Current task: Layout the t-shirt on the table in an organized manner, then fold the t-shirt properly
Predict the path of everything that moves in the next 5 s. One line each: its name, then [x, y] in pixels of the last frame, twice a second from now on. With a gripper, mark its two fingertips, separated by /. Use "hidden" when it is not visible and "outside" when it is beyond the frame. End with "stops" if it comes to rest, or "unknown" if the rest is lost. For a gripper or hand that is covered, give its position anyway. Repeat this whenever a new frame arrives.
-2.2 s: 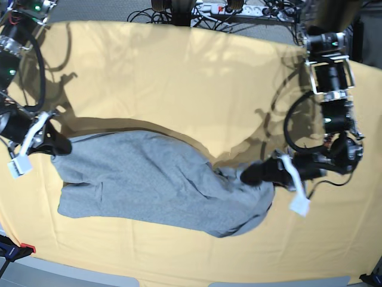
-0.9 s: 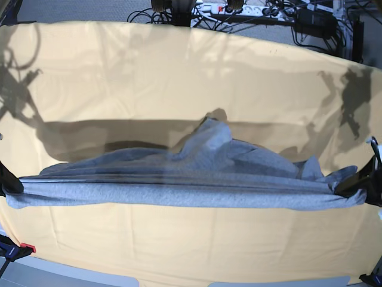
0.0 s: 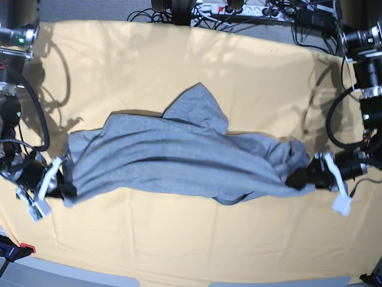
grey t-shirt: [183, 155] [189, 184] [194, 179] stops
robot's left gripper: [291, 184]/[290, 183] [304, 215]/[303, 215] [324, 214]/[305, 207] [322, 205]/[305, 197] stops
robot's right gripper: [77, 197]/[75, 198] [73, 227]/[71, 228] [94, 201]/[77, 212] [139, 157]/[127, 169] [149, 160]/[129, 167] [158, 162]/[137, 168] [157, 165]/[155, 166] [160, 167]/[148, 174] [152, 166]/[132, 173] [157, 165]/[150, 169] [154, 167]/[153, 168]

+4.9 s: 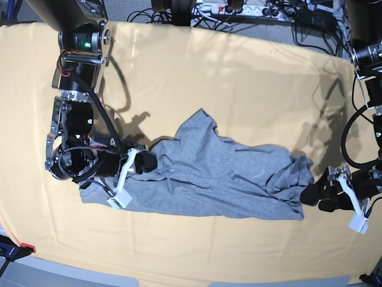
grey t-shirt: [195, 177] [192, 176] [185, 170] [175, 155] [170, 141] [172, 139] [172, 139] [172, 139] [169, 139] [167, 139] [171, 142]
robot's left gripper: [321, 206]/[304, 198] [320, 203]/[303, 195] [316, 201]/[301, 192] [327, 208]/[315, 197] [340, 195]/[327, 183] [321, 134]/[306, 117] [302, 100]/[287, 95] [271, 112]/[253, 109] [231, 105]/[231, 105] [269, 128]/[268, 127] [300, 127]/[300, 126]
robot's right gripper: [157, 167]/[153, 170] [150, 186]/[149, 187] [116, 159]/[115, 160] [80, 115]/[79, 117] [50, 87]/[48, 88] [53, 86]/[51, 87] [53, 86]/[51, 87] [53, 86]/[51, 87] [53, 86]/[51, 87] [53, 86]/[51, 88] [41, 111]/[40, 113]

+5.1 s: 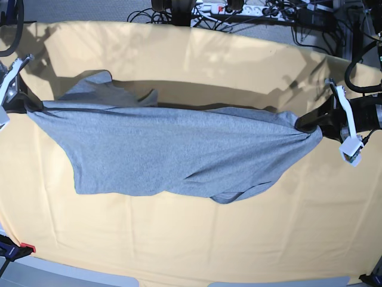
grey t-shirt: [172, 142] [172, 122] [172, 103] [173, 91] [174, 84] [174, 89] [174, 90] stops
robot's left gripper: [300, 128]/[300, 127] [296, 100]/[296, 99] [295, 50]/[295, 48] [295, 22]/[294, 21] [295, 40]/[289, 6] [330, 111]/[311, 80] [339, 145]/[316, 138] [301, 135]/[285, 133] [253, 121]/[244, 113] [259, 144]/[259, 143] [258, 141]/[258, 141]
robot's right gripper: [42, 109]/[40, 110] [46, 72]/[45, 73] [44, 26]/[43, 28] outside [41, 11]/[24, 32] [34, 39]/[15, 59] [35, 40]/[15, 60] [35, 41]/[16, 61] [40, 55]/[20, 75] [39, 128]/[16, 139] [65, 151]/[51, 153]

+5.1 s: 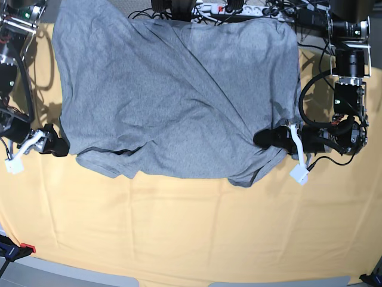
grey t-shirt: [175, 92] [175, 92] [177, 106] [175, 135] [176, 140] [177, 140] [177, 140] [177, 140] [177, 140] [176, 140] [172, 139]
robot's left gripper: [258, 141]/[258, 141] [258, 141]/[257, 141] [263, 181]/[262, 181] [279, 225]/[278, 224] [284, 230]/[278, 226] [302, 220]/[281, 210] [305, 192]/[292, 182] [349, 167]/[338, 163] [349, 141]/[339, 139] stops
robot's right gripper: [68, 155]/[55, 155] [82, 150]/[77, 150] [71, 183]/[71, 183] [57, 216]/[56, 216] [54, 220]/[52, 221] [47, 223]/[32, 224] [20, 184]/[12, 186] [40, 122]/[29, 129] [78, 71]/[68, 74] [92, 70]/[83, 73] [52, 91]/[51, 92]

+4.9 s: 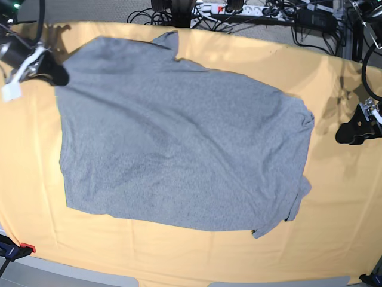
grey t-shirt: [175, 139] [159, 136] [155, 135] [154, 135] [155, 136] [155, 138] [157, 144] [159, 150] [164, 158] [165, 161] [165, 161]
robot's left gripper: [350, 142]/[339, 139] [328, 132]/[317, 128] [302, 111]/[291, 105] [290, 100]/[280, 93] [269, 81]/[268, 80] [285, 98]/[284, 98] [287, 122]/[286, 121] [291, 153]/[290, 152] [301, 160]/[300, 159] stops
robot's right gripper: [64, 86]/[63, 86] [27, 87]/[26, 87] [21, 87]/[20, 88] [21, 87]/[20, 88] [21, 88]/[20, 88] [21, 97]/[19, 97] [37, 109]/[36, 110] [56, 134]/[55, 135] [49, 155]/[48, 155] [52, 153]/[33, 159] [75, 104]/[62, 111]

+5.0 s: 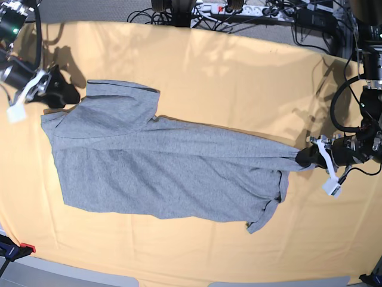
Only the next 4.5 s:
grey t-shirt: [165, 161] [165, 161] [163, 160] [160, 158] [161, 148] [163, 136] [165, 126] [166, 118] [168, 109] [168, 109]
robot's left gripper: [301, 160]/[300, 159] [300, 160]/[299, 159] [300, 159]/[299, 159] [288, 152]/[287, 151] [288, 151]/[288, 150] [279, 101]/[279, 100] [286, 60]/[286, 58] [293, 16]/[293, 14] [293, 26]/outside [306, 82]/[300, 49]
robot's right gripper: [75, 104]/[62, 111] [92, 97]/[77, 101] [99, 105]/[83, 110] [96, 96]/[94, 96] [83, 82]/[81, 84] [76, 50]/[74, 52] [73, 12]/[72, 14] outside outside [63, 31]/[46, 52]

